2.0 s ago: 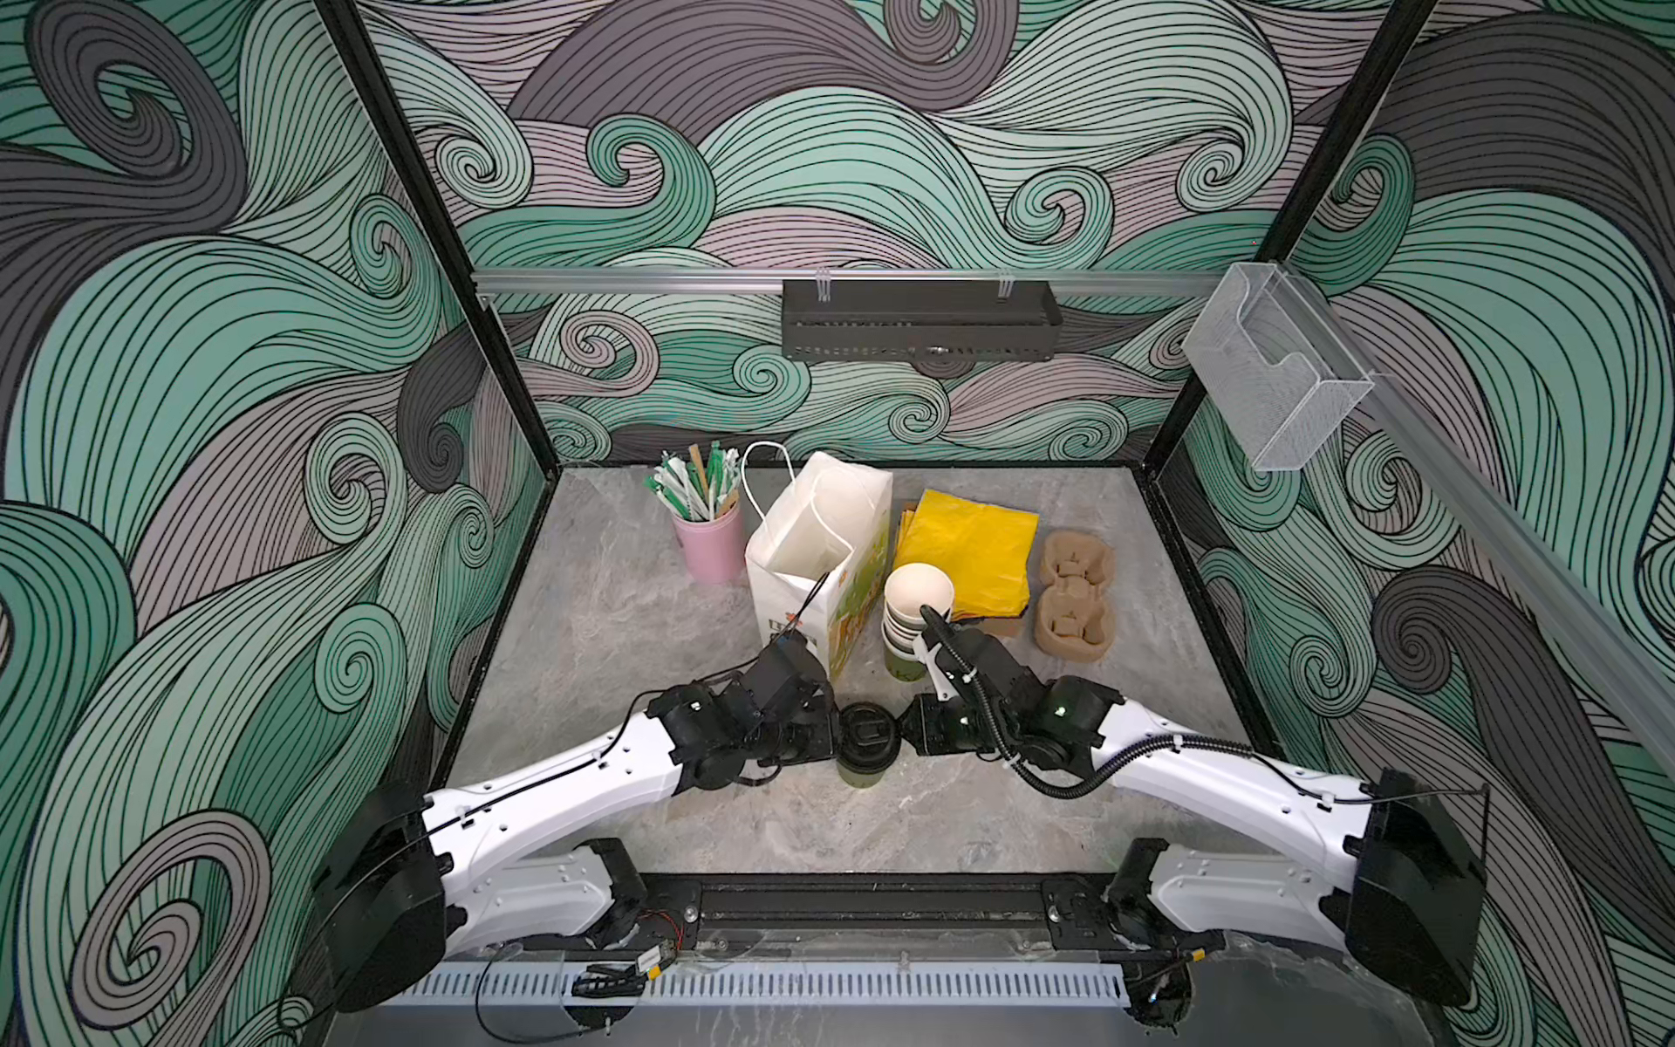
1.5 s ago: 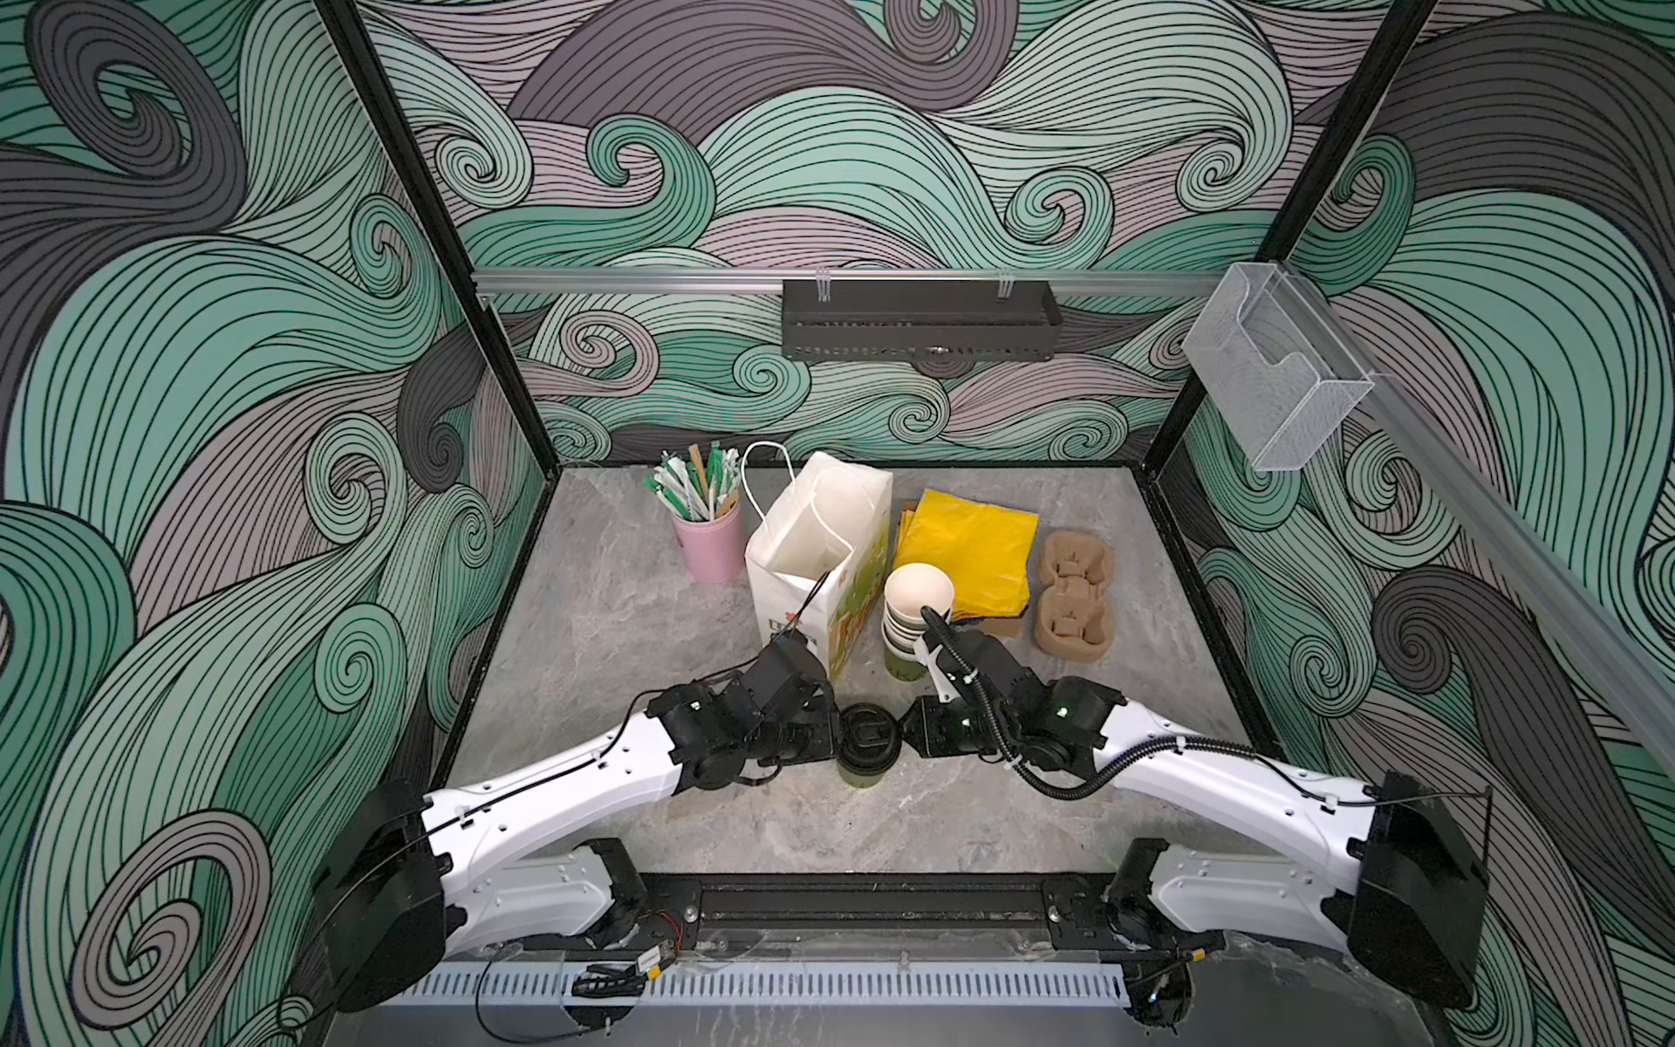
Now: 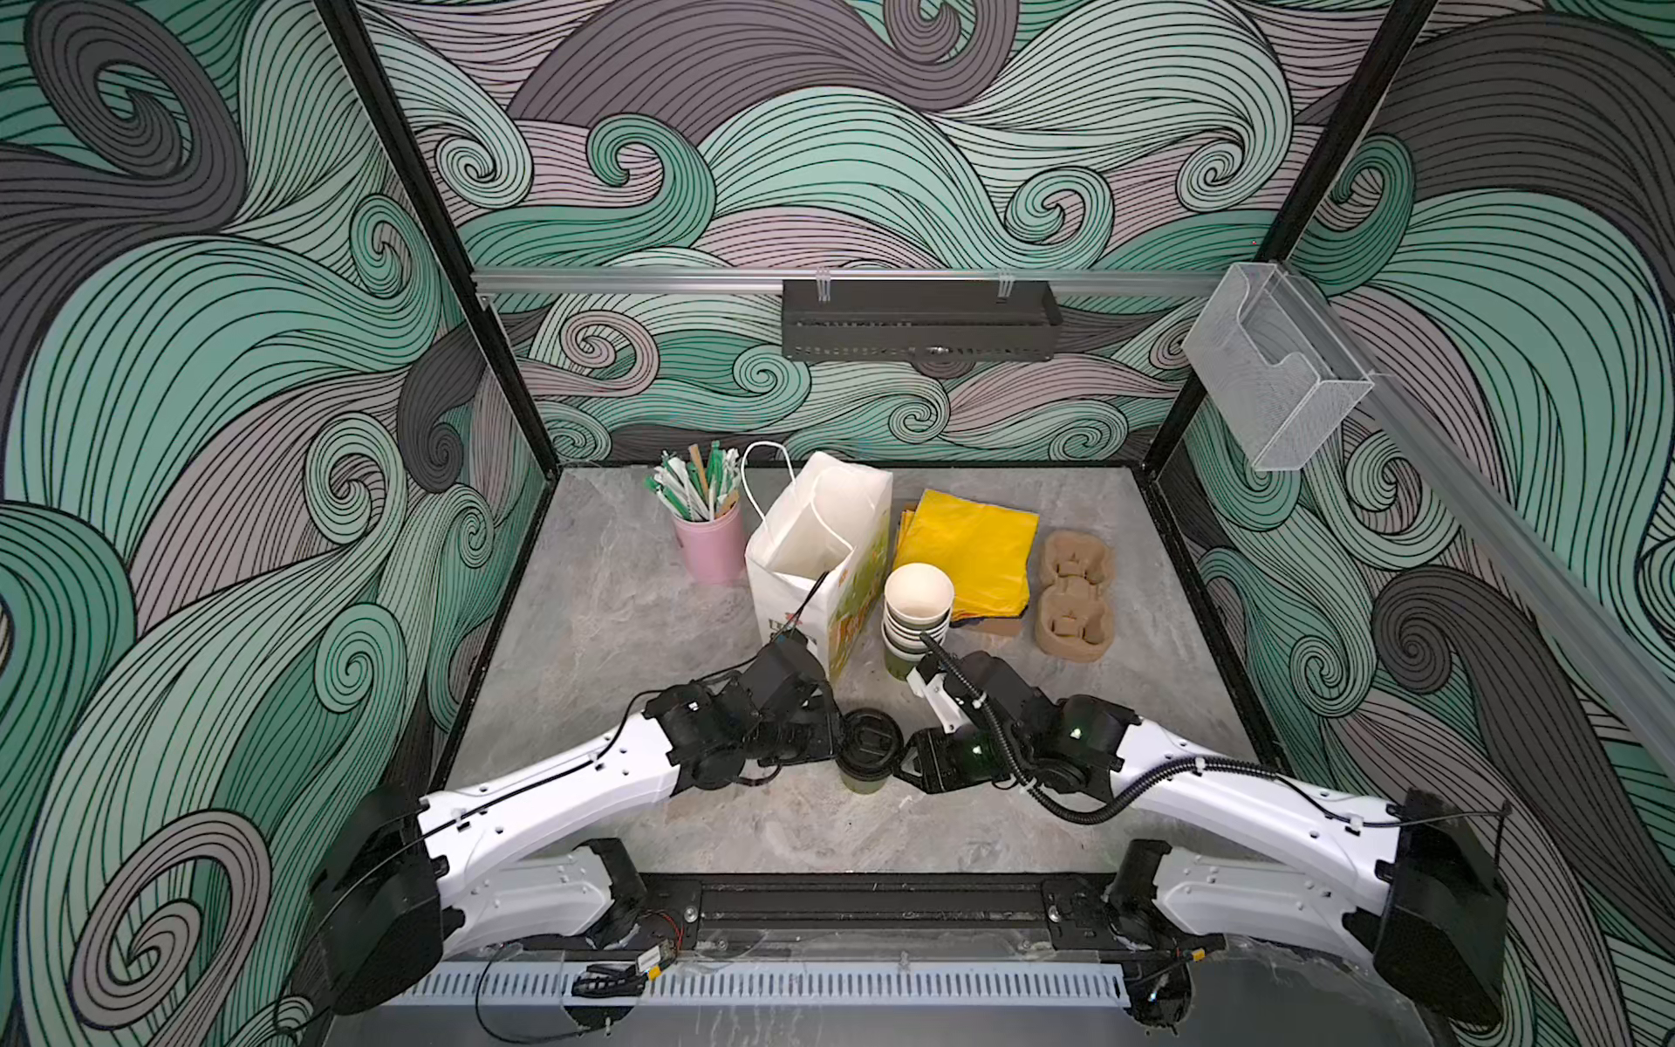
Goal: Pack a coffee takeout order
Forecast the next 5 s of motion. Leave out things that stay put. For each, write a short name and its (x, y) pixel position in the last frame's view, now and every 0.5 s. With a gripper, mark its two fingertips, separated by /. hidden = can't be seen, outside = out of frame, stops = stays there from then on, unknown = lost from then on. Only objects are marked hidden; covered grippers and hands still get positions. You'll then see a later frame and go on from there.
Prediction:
robot's left gripper: (829, 737)/(852, 733) (827, 741)/(849, 737) (819, 734)/(848, 729) (749, 665)/(785, 658) (669, 595)/(713, 580) (673, 494)/(730, 487) (707, 476)/(765, 477) (747, 481)/(768, 482) (768, 489)/(769, 488) (760, 488)/(762, 487) (739, 484)/(740, 484)
robot's right gripper: (893, 773)/(914, 769) (892, 771)/(914, 767) (910, 745)/(938, 738) (980, 678)/(1016, 677) (1020, 605)/(1060, 615) (1014, 565)/(1052, 579) (1029, 542)/(1071, 561) (1010, 516)/(1046, 535) (877, 501)/(907, 511) (809, 502)/(837, 508) (808, 495)/(810, 496)

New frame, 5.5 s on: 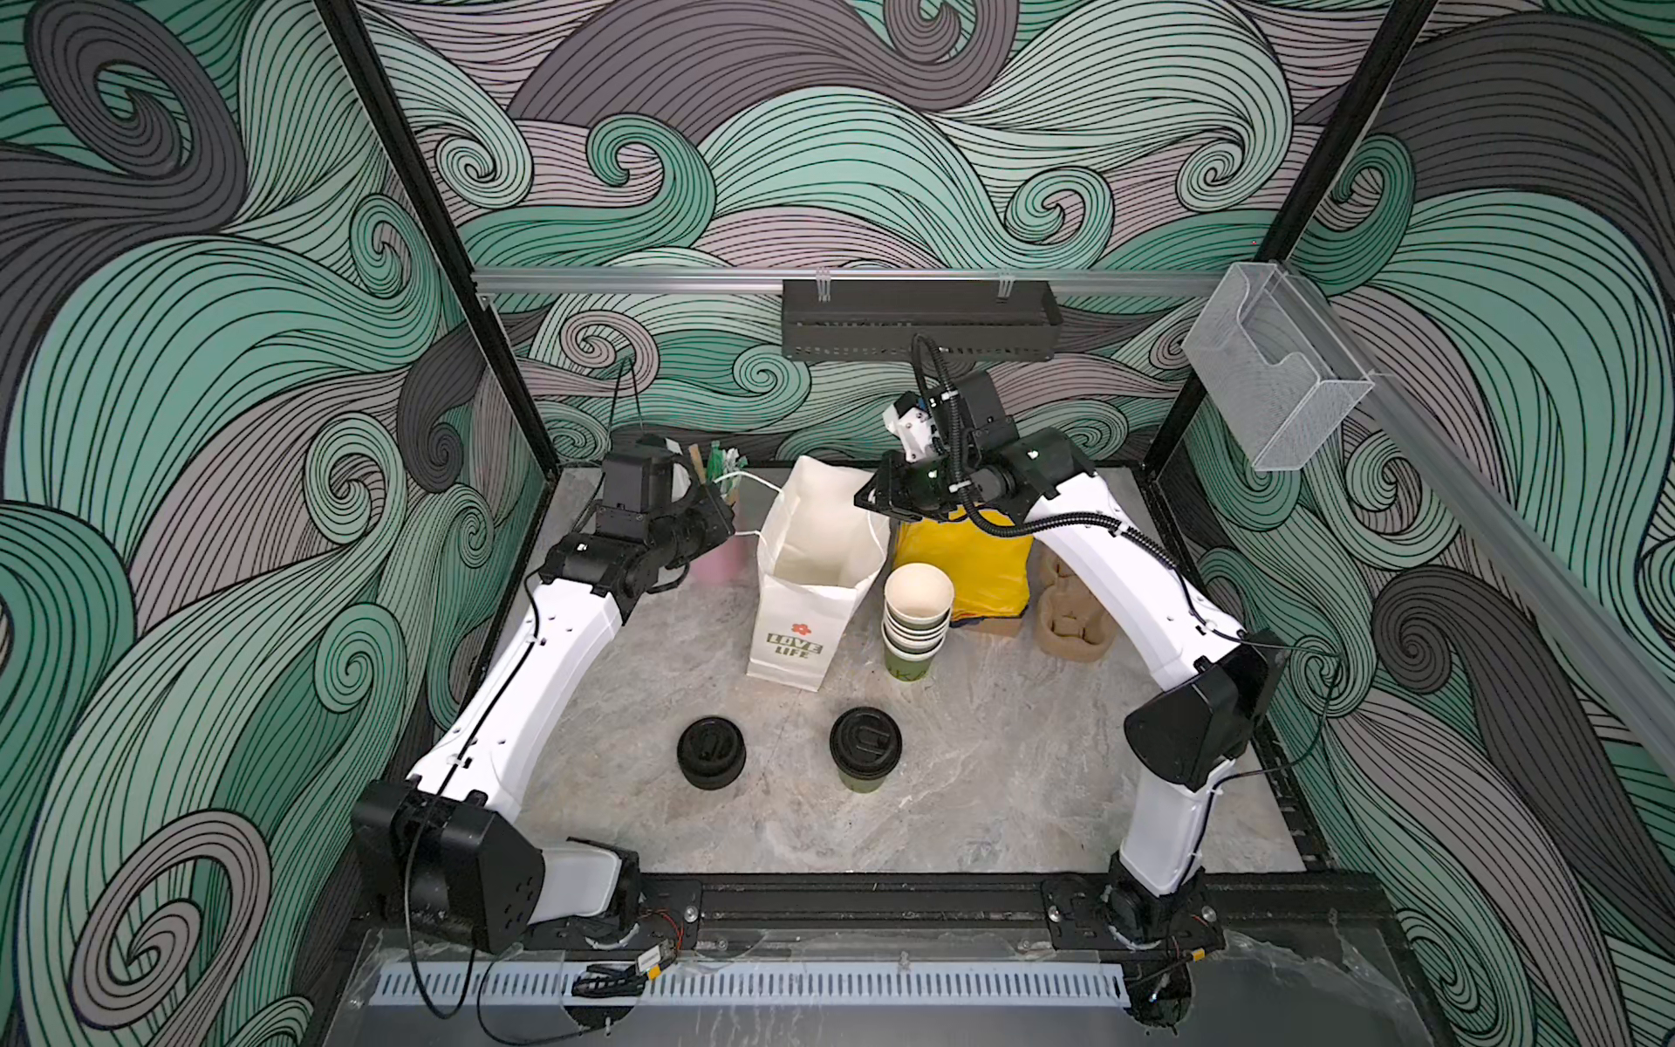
robot's right gripper: (855, 501)/(858, 502) (859, 492)/(867, 495) (882, 522)/(896, 525) (870, 540)/(903, 546) (863, 499)/(920, 511) (953, 474)/(1003, 493) (1049, 571)/(1096, 586) (1072, 579)/(1112, 590) (1062, 584)/(1096, 592) stops

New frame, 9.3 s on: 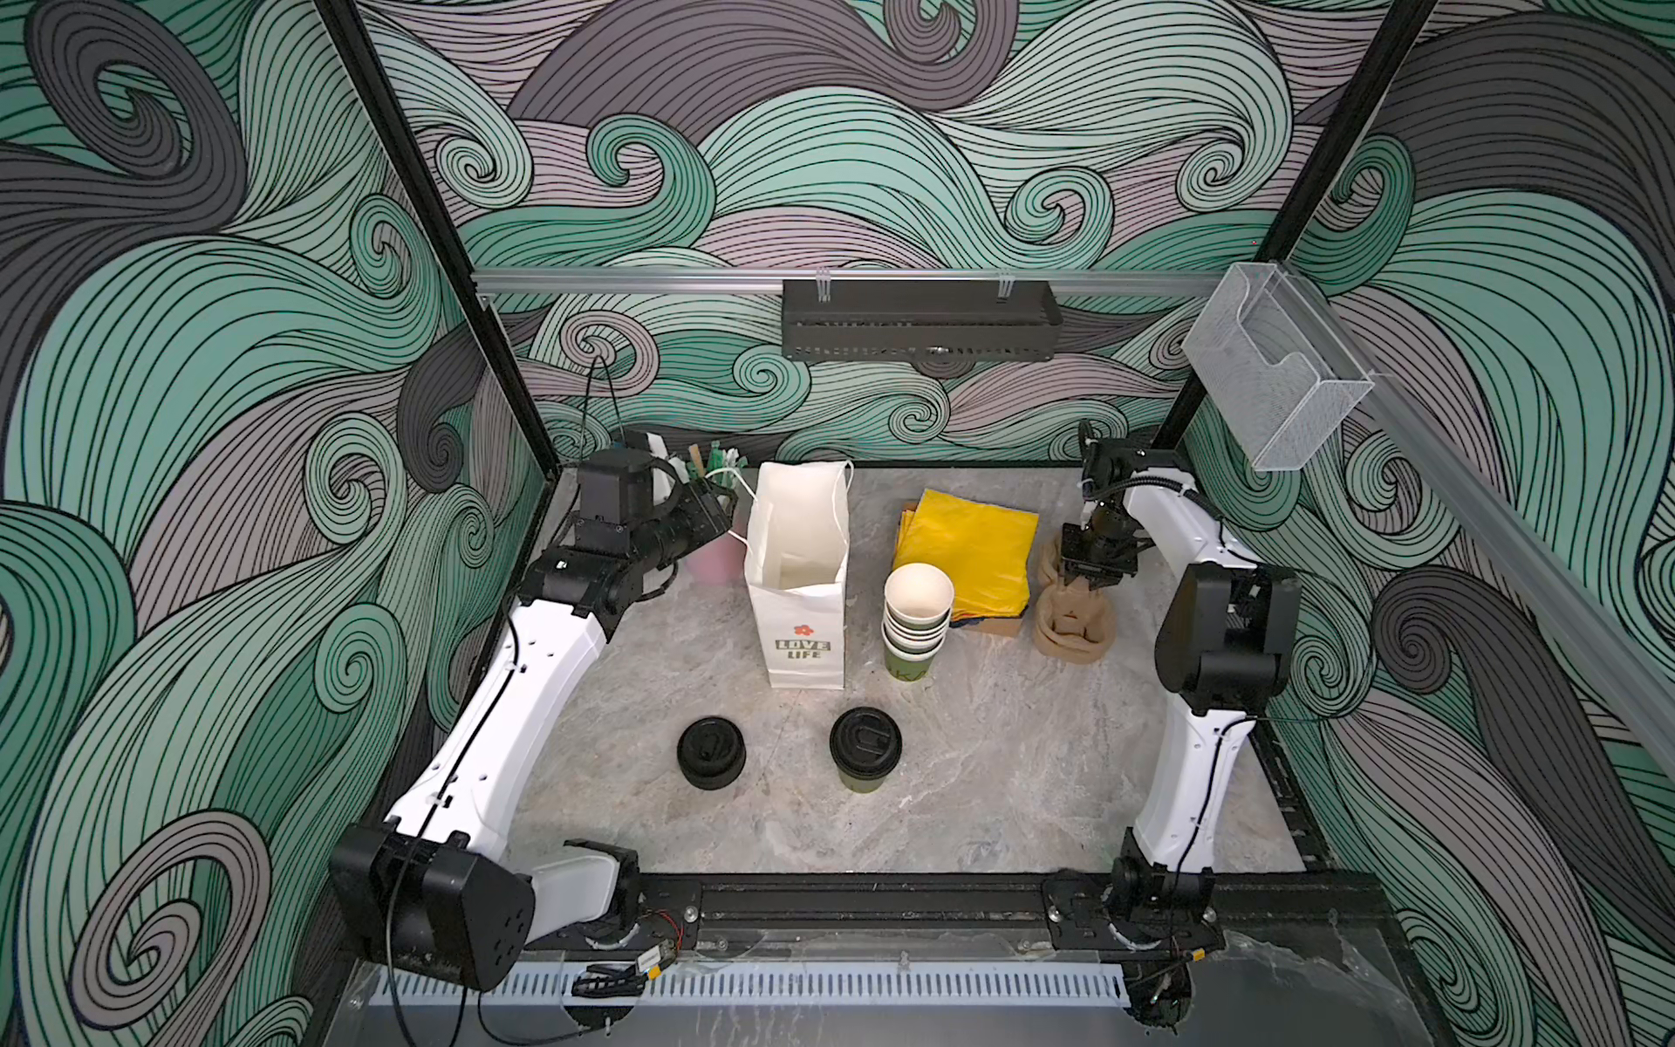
brown pulp cup carrier: (1073, 586) (1077, 582) (1080, 578) (1085, 573) (1084, 572) (1055, 564) (1014, 556) (954, 538) (876, 530) (811, 529) (789, 515)
robot's left gripper: (706, 512)/(734, 494) (761, 457)/(811, 466) (889, 483)/(933, 518) (949, 481)/(990, 514) (881, 420)/(933, 441) (644, 424)/(714, 423) (643, 518)/(707, 505) (673, 529)/(726, 513) (712, 511)/(730, 504) (725, 515)/(726, 514) (714, 529)/(716, 528)
robot's right gripper: (1068, 582)/(1088, 587) (1073, 579)/(1093, 583) (1075, 572)/(1096, 577) (1085, 560)/(1105, 566) (1082, 568)/(1102, 574) (1049, 557)/(1070, 561) (1005, 549)/(1026, 553) (963, 522)/(982, 526) (867, 527)/(885, 531) (795, 517)/(813, 521) (784, 500)/(803, 504)

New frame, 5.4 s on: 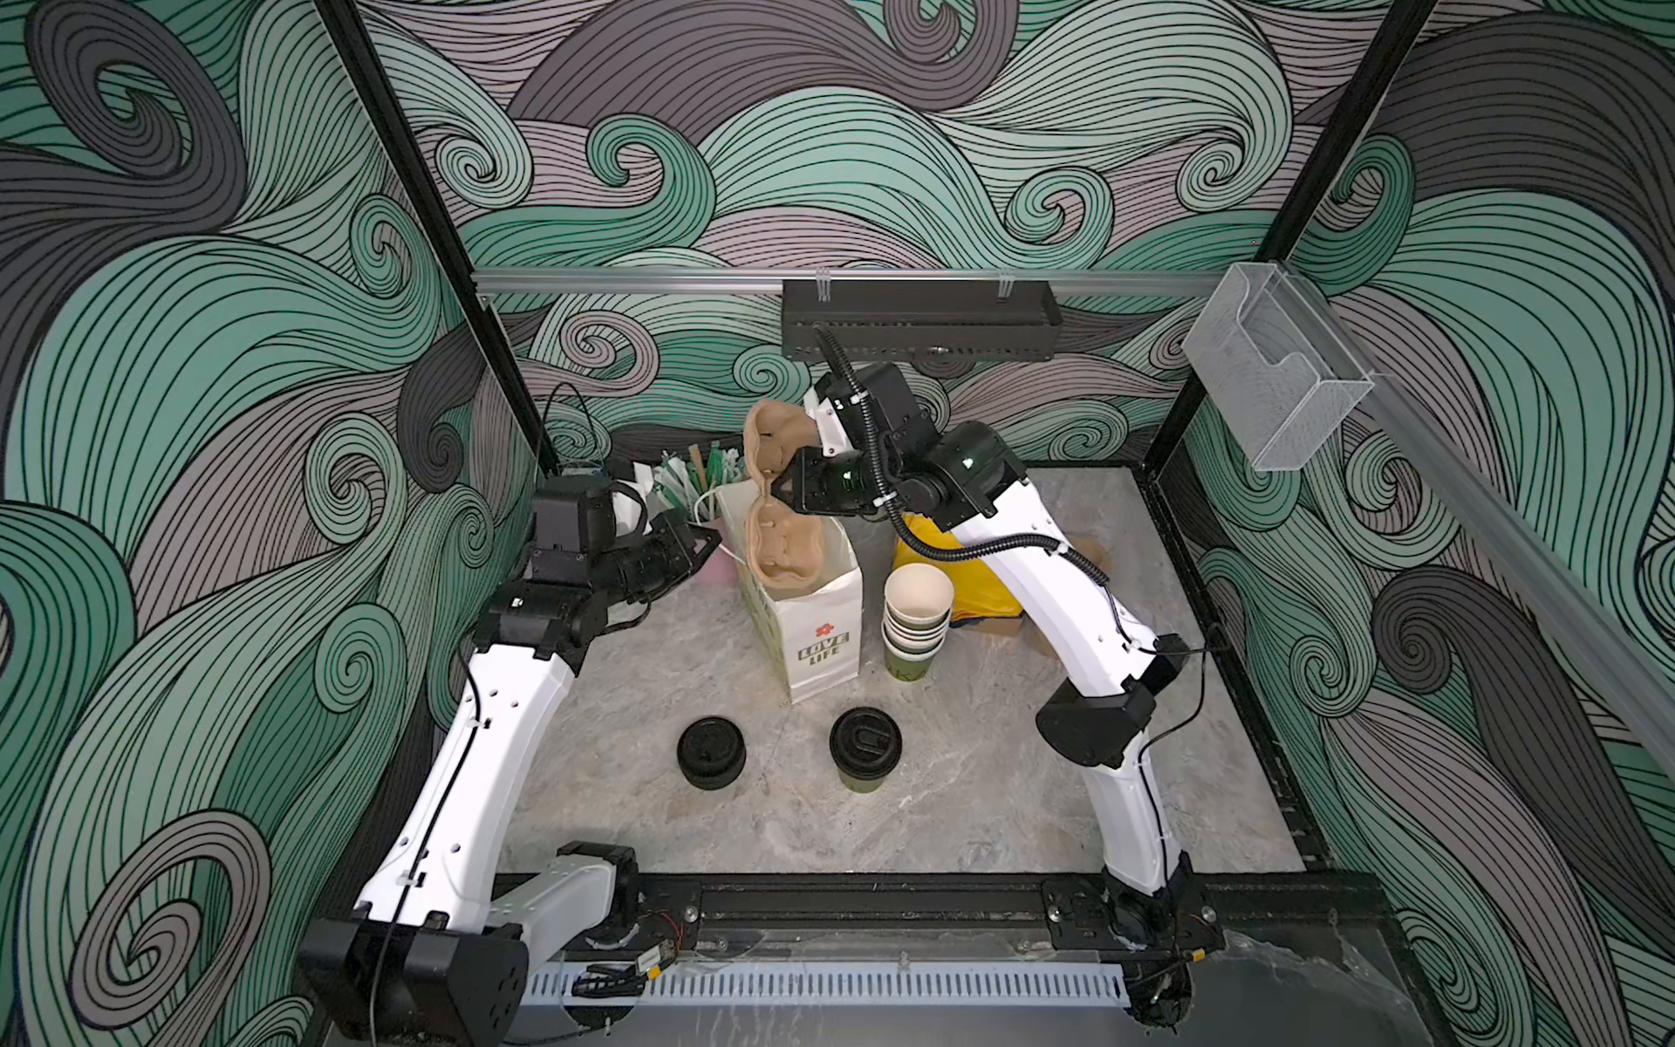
brown pulp cup carrier: (783, 497) (784, 505) (785, 513) (780, 503) (782, 505) (793, 520) (806, 536) (813, 550) (817, 575) (817, 587) (817, 592)
robot's left gripper: (716, 538)/(717, 537) (716, 536)/(717, 534) (717, 536)/(718, 534) (720, 537)/(722, 536) (722, 538)/(724, 537) (724, 538)/(725, 537) (727, 536)/(728, 535) (734, 537)/(735, 536) (734, 537)/(735, 536) (728, 541)/(744, 531) (709, 519)/(740, 501)
robot's right gripper: (776, 489)/(795, 491) (780, 503)/(800, 500) (778, 512)/(798, 507) (773, 498)/(793, 494) (774, 502)/(794, 497) (791, 523)/(811, 518) (804, 541)/(824, 536) (805, 559)/(825, 556) (799, 564)/(833, 559) (787, 522)/(833, 518) (834, 513)/(903, 499)

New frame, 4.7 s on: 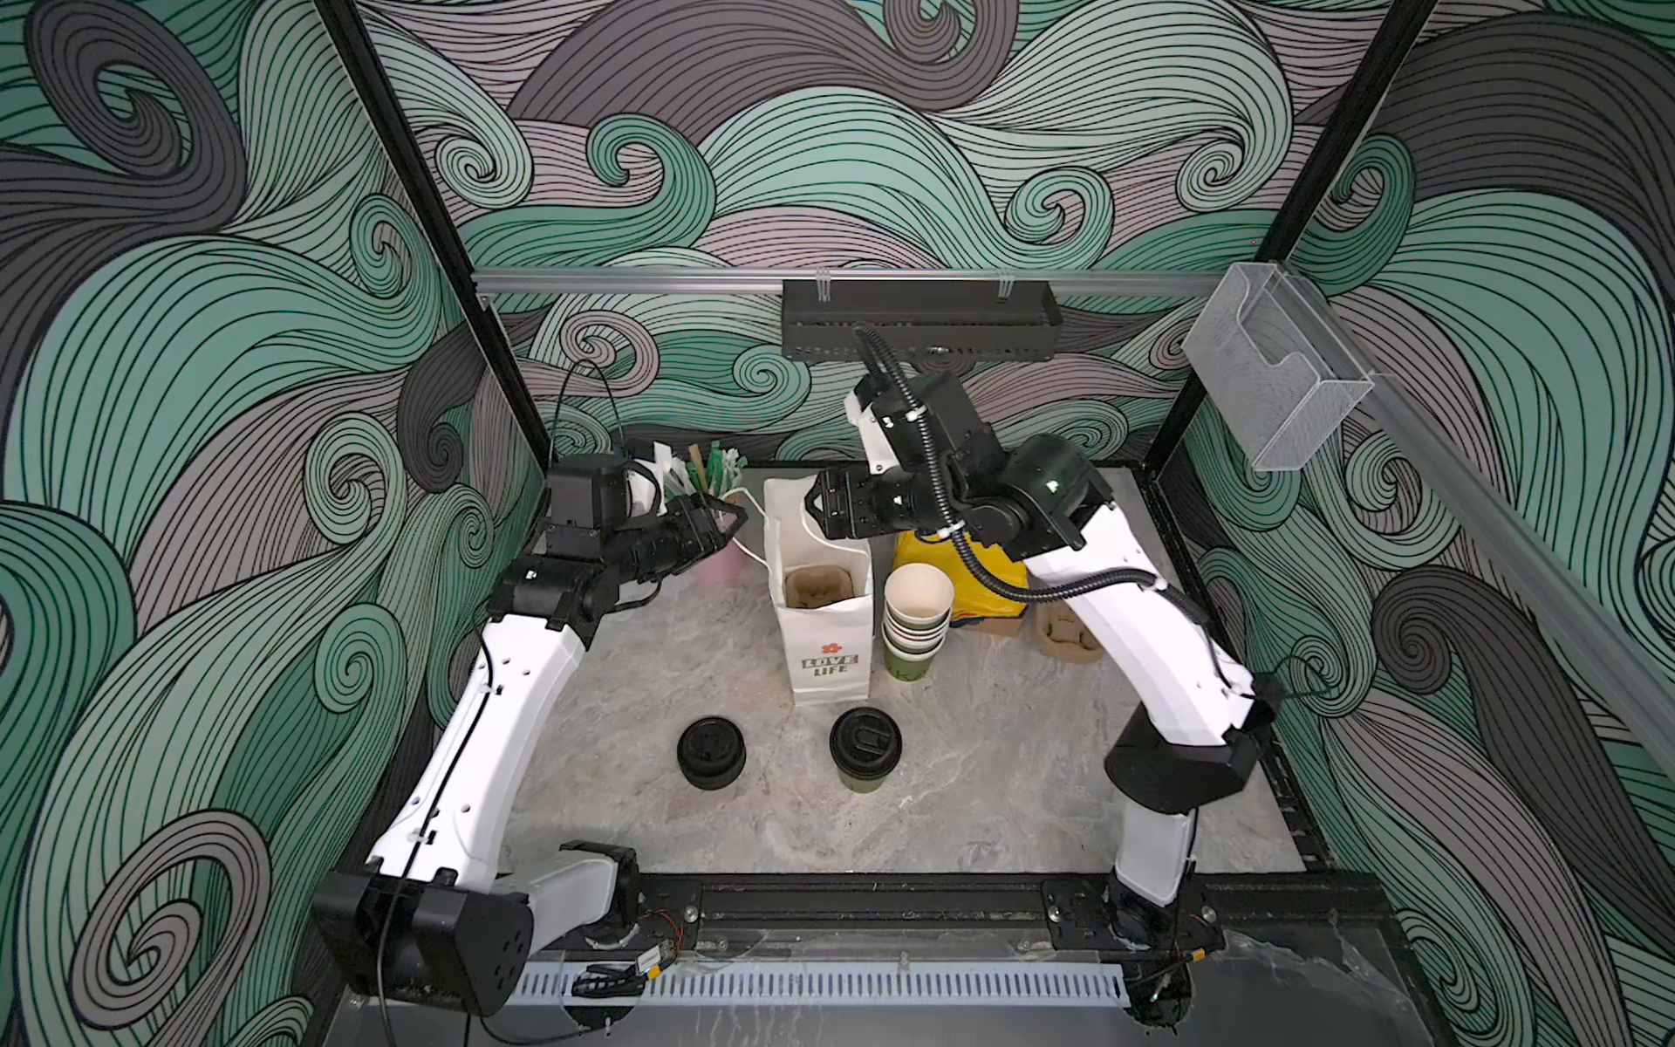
robot's left gripper: (720, 530)/(746, 514) (712, 523)/(743, 504) (725, 521)/(738, 514) (727, 518)/(729, 517) (726, 520)/(727, 519) (727, 518)/(728, 517) (722, 531)/(749, 514) (740, 558)/(782, 543) (764, 553)/(774, 549) (766, 540)/(767, 540) (765, 529)/(766, 528)
robot's right gripper: (810, 503)/(867, 495) (800, 532)/(868, 513) (794, 528)/(824, 520) (845, 511)/(848, 510) (867, 529)/(909, 525) (851, 554)/(880, 550) (850, 543)/(862, 542) (851, 547)/(858, 546) stops

